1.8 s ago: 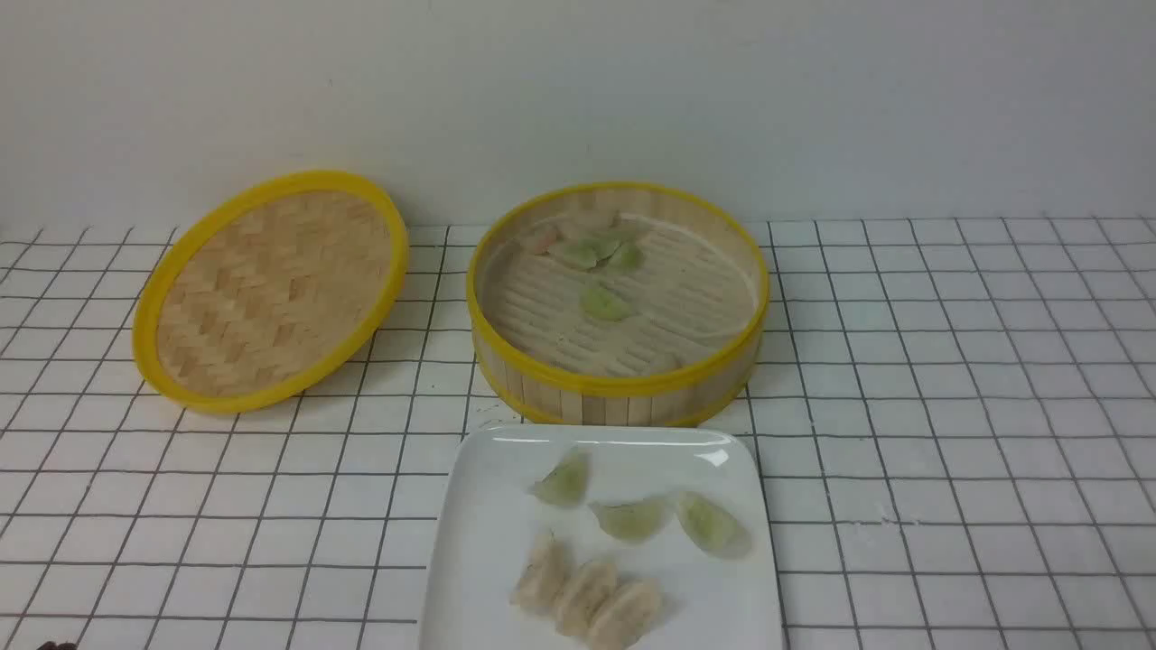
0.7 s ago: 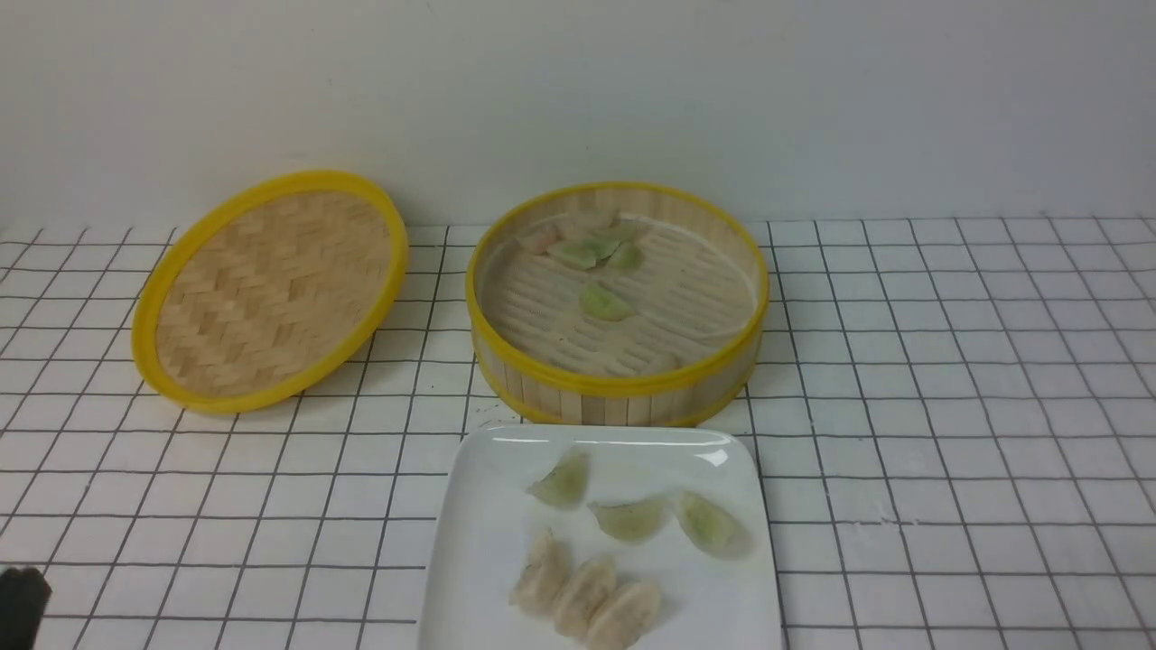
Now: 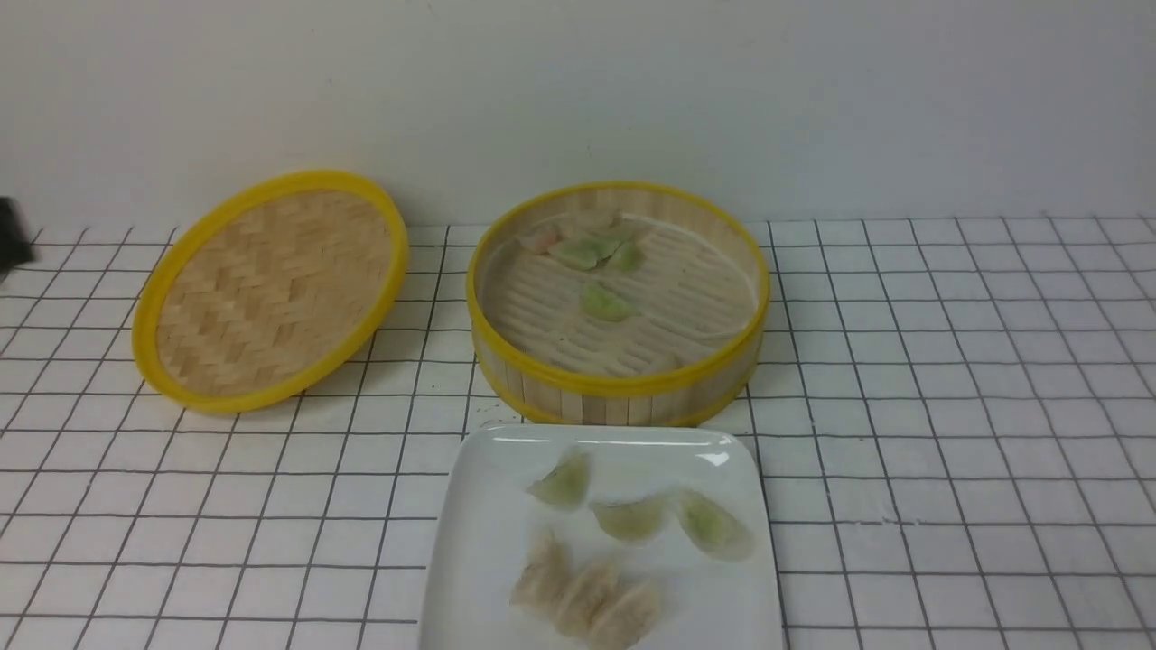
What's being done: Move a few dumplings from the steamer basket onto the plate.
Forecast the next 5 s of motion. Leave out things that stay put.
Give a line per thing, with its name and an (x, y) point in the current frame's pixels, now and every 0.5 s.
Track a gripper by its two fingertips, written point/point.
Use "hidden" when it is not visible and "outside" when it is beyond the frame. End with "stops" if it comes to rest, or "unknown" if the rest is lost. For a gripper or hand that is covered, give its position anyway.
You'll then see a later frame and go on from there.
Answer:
green dumpling: (605, 303) (605, 303) (605, 303) (605, 303) (603, 284) (542, 265) (485, 401) (495, 571) (494, 595) stops
pale pink dumpling: (540, 572) (540, 572) (540, 572) (540, 572) (540, 572) (540, 572) (539, 575) (530, 575) (519, 576) stops
robot's left gripper: outside (476, 305)/(476, 305) (608, 239)/(608, 239) (579, 278)/(619, 294) (589, 288)/(628, 307) (544, 113)/(597, 130) (468, 479)/(525, 502) (471, 549)/(533, 579) (490, 503)/(500, 508) (385, 381)/(385, 381) (271, 342)/(271, 342)
robot's right gripper: outside outside outside outside outside outside outside outside (933, 162)/(934, 162) (694, 158)/(706, 154) (607, 265)/(636, 238)

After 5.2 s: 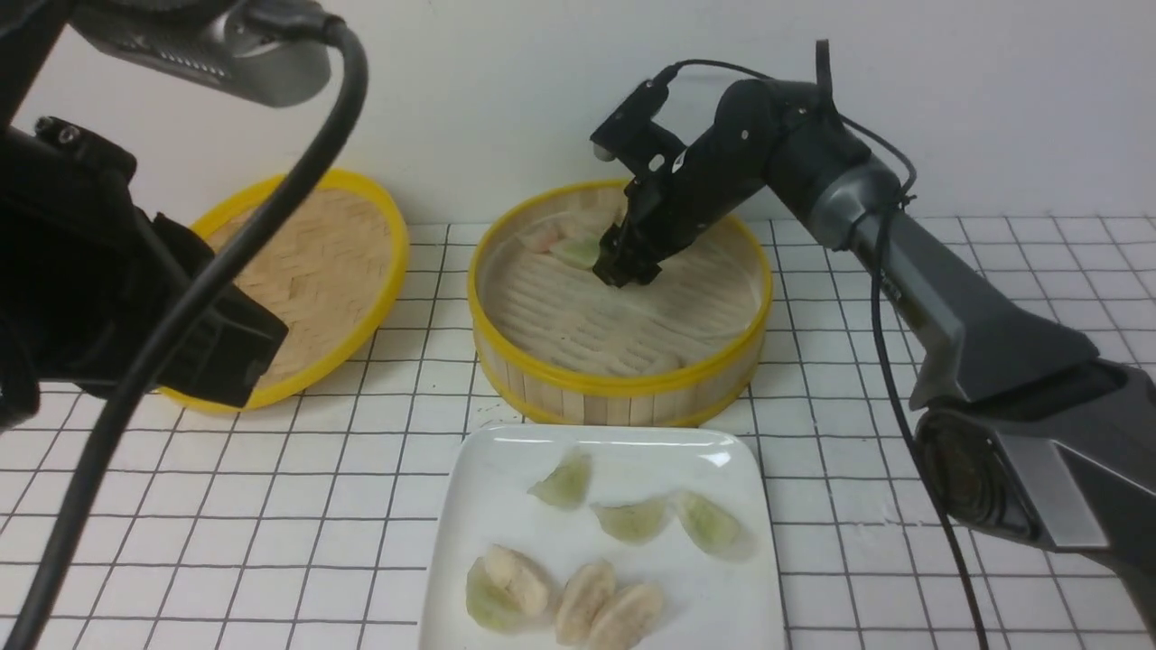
green dumpling: hidden hidden hidden hidden hidden hidden hidden (718, 332) (694, 546) (688, 585) (688, 585)
robot's left gripper: (259, 344)/(259, 344) (251, 341)/(251, 341) (246, 344)/(246, 344) (225, 334)/(225, 334) (223, 334)/(223, 334) (223, 334)/(223, 334) (193, 320)/(193, 320) (175, 311)/(175, 311) (181, 314)/(181, 314) (191, 319)/(191, 319) (218, 328)/(218, 328)
robot's right gripper: (604, 273)/(630, 242) (629, 272)/(639, 259) (645, 202)/(645, 202) (614, 256)/(631, 235) (609, 259)/(635, 233) (659, 259)/(681, 240) (667, 139)/(698, 125) (721, 310)/(757, 295) (665, 534)/(704, 510) (709, 450)/(747, 429) outside

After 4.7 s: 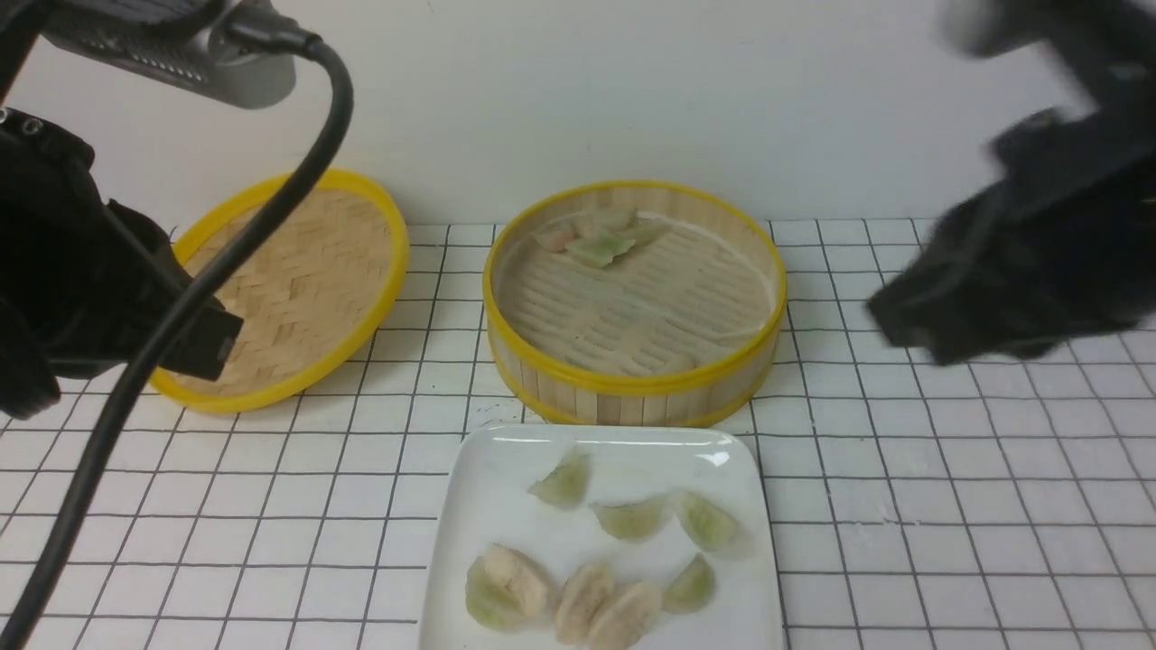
robot's left gripper: (192, 319)/(192, 319) (229, 315)/(229, 315) (148, 289)/(148, 289) outside outside (74, 608)/(74, 608) outside stops
robot's right gripper: (884, 320)/(887, 319) outside outside outside outside outside outside outside outside outside outside

